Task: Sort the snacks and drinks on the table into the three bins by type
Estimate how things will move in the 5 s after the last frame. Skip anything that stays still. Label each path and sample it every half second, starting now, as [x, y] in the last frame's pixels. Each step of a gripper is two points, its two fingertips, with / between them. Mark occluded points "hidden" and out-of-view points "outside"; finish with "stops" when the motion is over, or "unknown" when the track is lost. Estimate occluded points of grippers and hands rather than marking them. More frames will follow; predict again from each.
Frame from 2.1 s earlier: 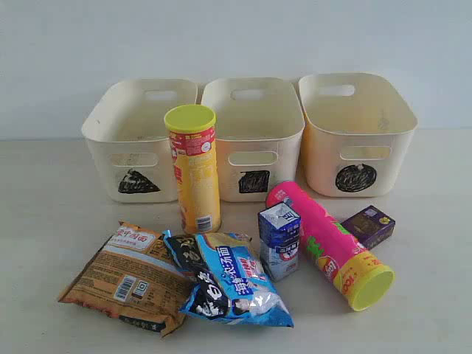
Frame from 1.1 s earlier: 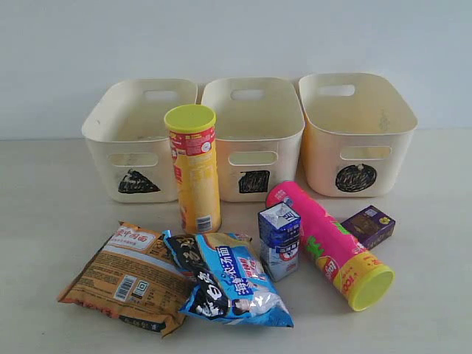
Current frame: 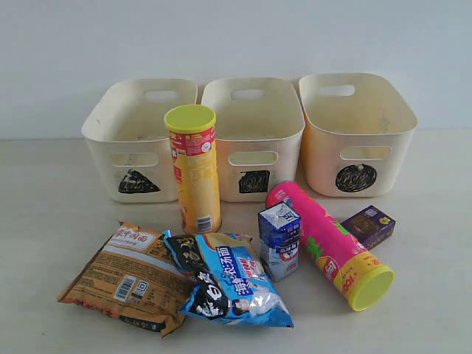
blue and white milk carton: [280, 241] [280, 241] [280, 241] [280, 241] [280, 241] [280, 241] [283, 226] [278, 160] [270, 93] [261, 110] [260, 132]
robot's right gripper: outside outside [450, 171]/[461, 171] [310, 225]/[366, 204] [260, 225]/[312, 200] [255, 227]/[294, 209] [264, 222]/[291, 210] [273, 103]/[303, 89] [252, 52]/[279, 40] [244, 97]/[267, 87] [239, 61]/[280, 46]

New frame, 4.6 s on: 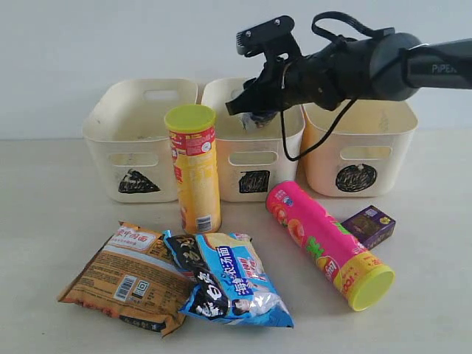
blue and white milk carton: [260, 115] [260, 136] [260, 157] [260, 161] stops
small purple box: [368, 228] [368, 228] [368, 228] [368, 228] [368, 228] [368, 228] [368, 228] [369, 230] [376, 236] [426, 185] [407, 114]
pink chip can: [330, 245] [330, 245] [330, 245] [330, 245] [330, 245] [330, 245] [330, 245] [328, 246] [321, 249] [322, 249] [332, 244]
robot's right gripper: [244, 99]/[266, 89] [258, 54]/[301, 39] [385, 107]/[386, 107] [405, 215]/[406, 215] [385, 223]/[399, 230] [362, 210]/[426, 251] [345, 208]/[403, 242] [337, 216]/[387, 246] [368, 224]/[396, 240] [415, 166]/[452, 174] [425, 88]/[467, 83]

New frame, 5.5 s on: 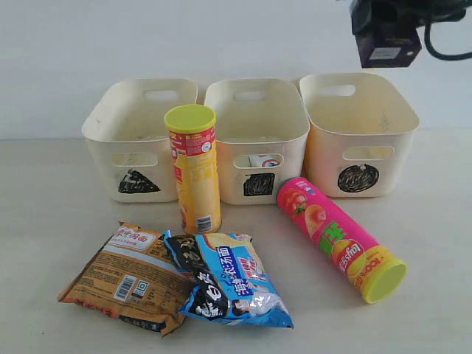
small purple box: [387, 44] [330, 73] [272, 103] [267, 124] [253, 145] stops
pink chip can: [341, 240] [334, 243] [326, 247] [328, 246] [336, 242] [332, 244] stops
robot's right gripper: [353, 23]/[391, 22] [265, 47]/[295, 49] [249, 99]/[273, 97] [241, 111]/[277, 106] [269, 56]/[270, 56] [305, 52]/[305, 52] outside outside outside outside [460, 280]/[460, 280]

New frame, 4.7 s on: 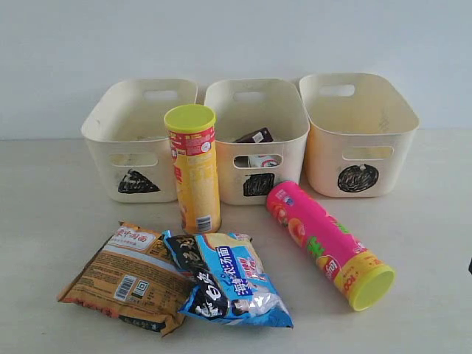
robot's left gripper: outside outside outside outside [19, 139]/[22, 140] [88, 117]/[91, 117] [133, 146]/[136, 147] [118, 174]/[174, 181] [129, 172]/[184, 172] [152, 164]/[204, 166] [169, 152]/[216, 163]
robot's right gripper: outside [460, 281]/[460, 281] [460, 281]/[460, 281] [460, 281]/[460, 281] outside outside outside outside stops

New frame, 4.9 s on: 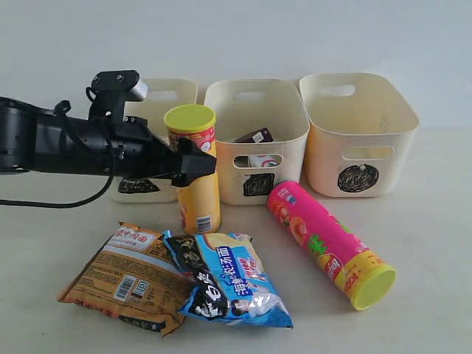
yellow chip can: [195, 169] [195, 169] [201, 169] [166, 119] [132, 70] [132, 65] [144, 98] [143, 117] [140, 117] stops
robot's left gripper: [166, 153]/[214, 164] [177, 150]/[223, 160] [186, 152]/[219, 158] [172, 68]/[209, 77] [95, 10]/[140, 29] [114, 46]/[155, 61] [124, 73]/[172, 87] [91, 41]/[153, 49] outside outside [170, 135]/[172, 136]

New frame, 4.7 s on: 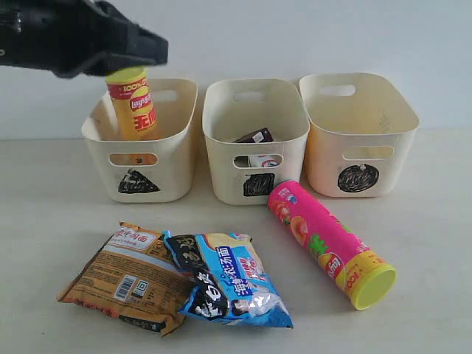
pink chip can: [331, 244] [331, 244] [331, 244] [331, 244] [331, 244] [331, 244] [336, 242] [339, 241] [336, 241] [342, 240] [352, 240]
robot's left gripper: [163, 51]/[166, 51] [203, 166]/[206, 168] [320, 225]/[308, 298] [366, 207]/[394, 278] [318, 223]/[383, 214] [292, 236]/[344, 211] [298, 243]/[343, 213] [309, 239]/[340, 216] [326, 208]/[329, 206] [306, 225]/[341, 209] [309, 247]/[369, 215]

